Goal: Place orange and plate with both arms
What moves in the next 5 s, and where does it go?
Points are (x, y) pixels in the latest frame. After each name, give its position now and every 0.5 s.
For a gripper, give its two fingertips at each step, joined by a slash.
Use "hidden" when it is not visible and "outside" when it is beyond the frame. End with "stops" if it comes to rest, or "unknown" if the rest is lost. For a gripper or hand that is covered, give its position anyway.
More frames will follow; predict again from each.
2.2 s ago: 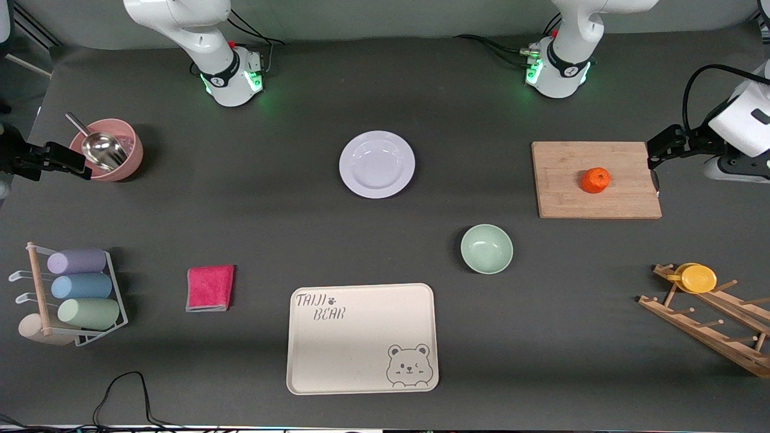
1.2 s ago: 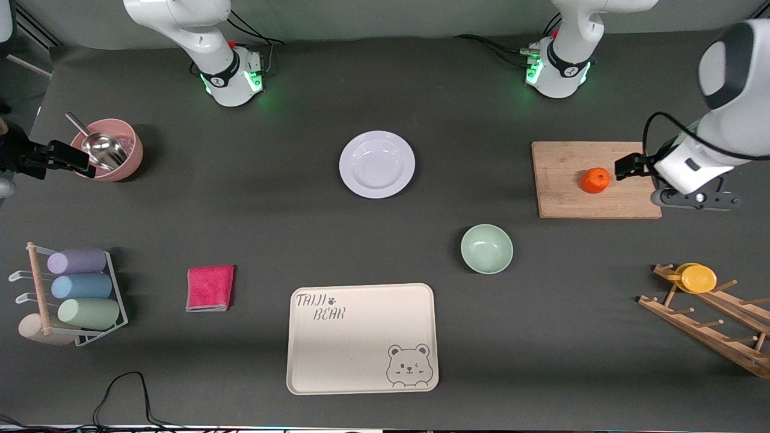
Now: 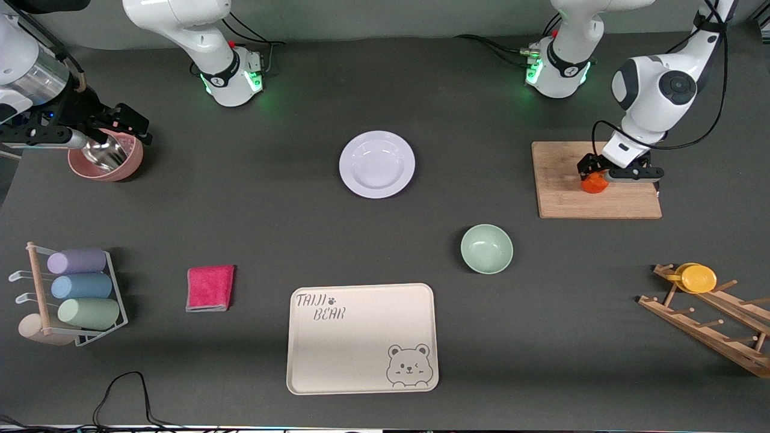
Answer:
orange: (596, 180) (597, 181) (598, 177) (583, 164) (519, 151) (417, 141) (385, 143) (373, 153) (374, 160) (374, 166) (374, 167)
robot's left gripper: (583, 178)/(615, 178) (586, 181)/(615, 181) (590, 180)/(613, 181) (580, 159)/(604, 164) (496, 143)/(523, 143) (402, 144)/(425, 134) (376, 148)/(395, 136) (363, 159)/(380, 147) (365, 170)/(388, 155) (370, 182)/(395, 165) (426, 181)/(460, 164)
robot's right gripper: (107, 141)/(149, 141) (150, 140)/(186, 135) (198, 142)/(220, 131) (244, 149)/(255, 134) (269, 162)/(274, 147) (280, 165)/(283, 150) (281, 164)/(284, 150) (284, 164)/(286, 153) stops

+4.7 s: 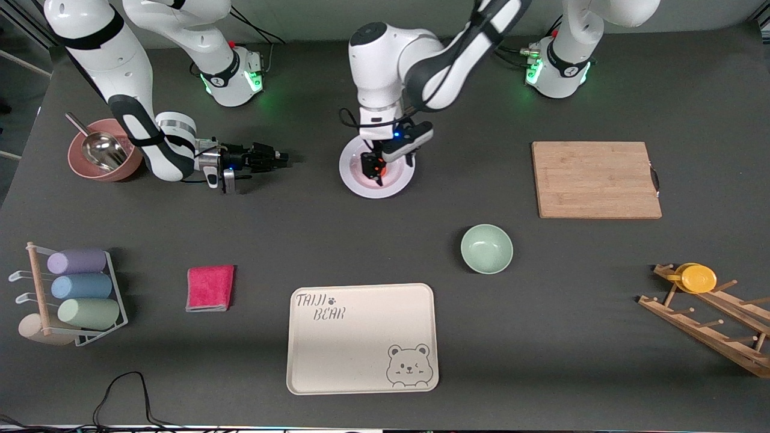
orange: (374, 167) (374, 167) (374, 167) (374, 167) (376, 167) (379, 166) (377, 169) (365, 165) (350, 206) (355, 276) (359, 300)
lavender plate: (377, 164) (377, 164) (377, 164) (377, 164) (379, 164) (381, 164) (380, 166) (367, 163) (353, 203) (359, 271) (363, 295)
robot's left gripper: (379, 184)/(407, 166) (456, 175)/(494, 160) (553, 182)/(598, 173) (583, 186)/(629, 177) (588, 188)/(634, 181) (639, 162)/(686, 154) (661, 137)/(710, 128) (663, 142)/(712, 135) (646, 145)/(698, 139) (645, 150)/(697, 145) (643, 150)/(695, 145)
robot's right gripper: (287, 163)/(288, 157) (291, 166)/(293, 160) (311, 168)/(313, 162) (334, 170)/(337, 164) (354, 168)/(356, 162) (354, 168)/(356, 164) (355, 169)/(355, 168) (338, 167)/(339, 167) (319, 194)/(319, 194) (325, 274)/(325, 273) (331, 320)/(331, 320)

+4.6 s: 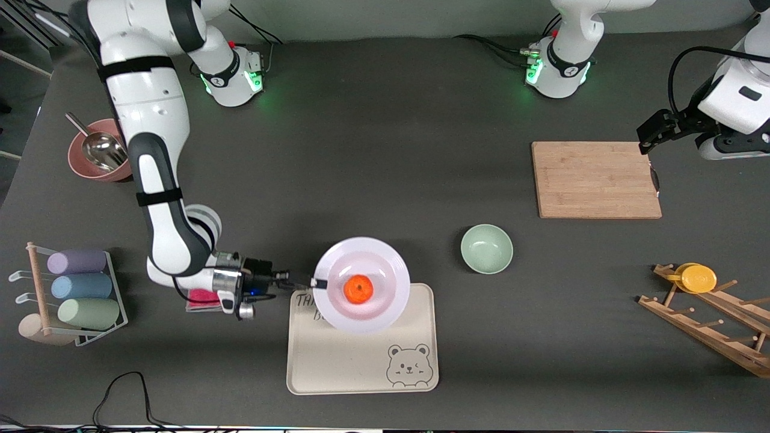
orange: (357, 289) (360, 302) (362, 315) stops
lavender plate: (361, 284) (363, 297) (365, 310) stops
robot's right gripper: (327, 284)/(327, 284) (332, 321)/(332, 321) (335, 317)/(335, 317) (335, 315)/(336, 315) (334, 314)/(337, 314) (330, 314)/(335, 313) (315, 317)/(322, 317) (258, 319)/(268, 316) (163, 292)/(184, 282) (73, 225)/(108, 218) (62, 196)/(107, 193)

